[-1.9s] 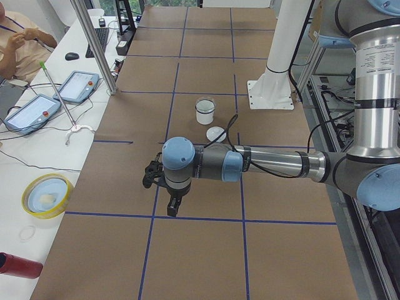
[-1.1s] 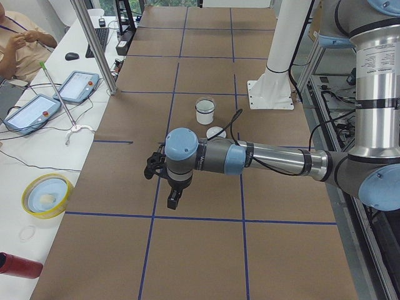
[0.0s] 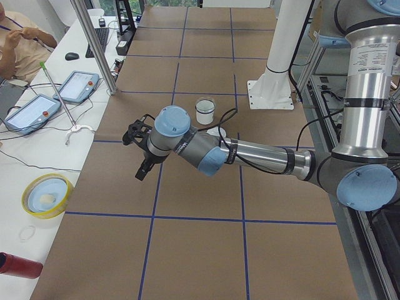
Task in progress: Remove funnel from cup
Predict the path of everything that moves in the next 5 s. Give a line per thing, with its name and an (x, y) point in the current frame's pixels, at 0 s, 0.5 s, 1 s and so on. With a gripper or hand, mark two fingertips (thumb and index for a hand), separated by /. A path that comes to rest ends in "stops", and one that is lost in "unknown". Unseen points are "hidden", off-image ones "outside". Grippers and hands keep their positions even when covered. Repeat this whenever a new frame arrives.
clear glass funnel: (206, 106) hidden hidden hidden (206, 106) (206, 104) (205, 98) (190, 86) (166, 96) (145, 106) (147, 116)
black robot gripper: (139, 179)/(140, 177) (166, 148)/(167, 146) (182, 128)/(183, 126) (191, 116)/(192, 115) (201, 105)/(201, 103) (206, 97)/(206, 95) (204, 92)/(204, 90) (186, 78)/(187, 76) (161, 88)/(162, 86) (140, 98)/(140, 96) (141, 109)/(142, 107)
human hand on the left: (17, 32)/(22, 31) (17, 32)/(21, 31) (17, 32)/(21, 31) (17, 32)/(21, 31) (17, 32)/(21, 31) (17, 32)/(21, 31) (16, 31)/(21, 31) (17, 31)/(21, 31) (19, 28)/(16, 29) (21, 26)/(12, 27) (21, 26)/(12, 26)

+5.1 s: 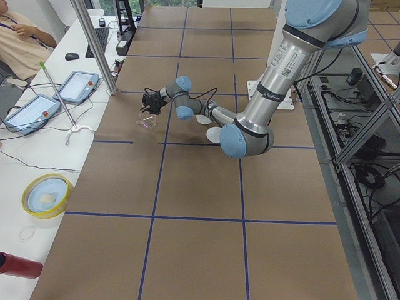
white round lid: (216, 134) (216, 134) (216, 134) (216, 134) (216, 134) (216, 134) (216, 134) (216, 134) (216, 134) (216, 133) (214, 121)
black robot gripper: (141, 111)/(142, 109) (146, 114)/(146, 111) (162, 115)/(163, 113) (182, 122)/(183, 119) (201, 128)/(201, 126) (206, 131)/(206, 128) (211, 133)/(212, 130) (214, 135)/(215, 132) (214, 135)/(215, 132) (214, 133)/(215, 130) (212, 120)/(213, 118)
human hand on the left: (21, 26)/(12, 26) (21, 26)/(12, 26) (21, 24)/(13, 26) (14, 23)/(9, 22) (7, 23)/(5, 19) (10, 26)/(9, 22) (12, 30)/(13, 26) (14, 31)/(15, 28) (12, 29)/(13, 25) (12, 28)/(12, 24) (15, 33)/(17, 33)
human hand on the right: outside outside outside outside (13, 19)/(10, 22) (12, 17)/(8, 20) (11, 16)/(7, 19) (11, 16)/(7, 19) (12, 19)/(9, 22) (14, 22)/(11, 25) (19, 28)/(16, 32)

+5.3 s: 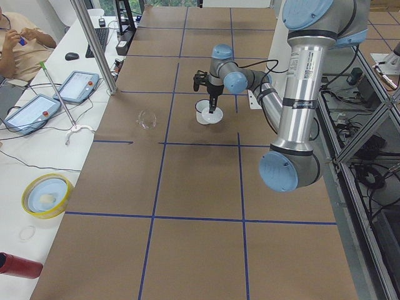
white round lid: (212, 115) (209, 110) (206, 104) stops
black robot gripper: (211, 114)/(212, 111) (208, 108)/(209, 106) (206, 103)/(206, 101) (204, 101)/(204, 99) (204, 103)/(204, 100) (204, 104)/(204, 101) (204, 104)/(204, 101) (204, 103)/(204, 100) (203, 103)/(204, 100) (186, 149)/(186, 146) (176, 193)/(177, 190)

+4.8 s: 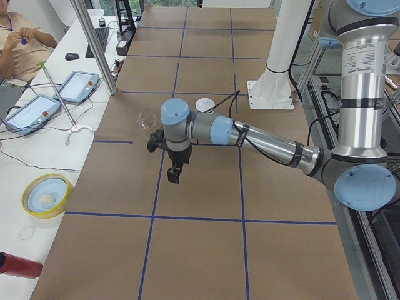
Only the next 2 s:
black robot gripper: (173, 182)/(174, 179) (182, 217)/(183, 214) (182, 223)/(183, 220) (181, 225)/(182, 222) (180, 226)/(181, 223)

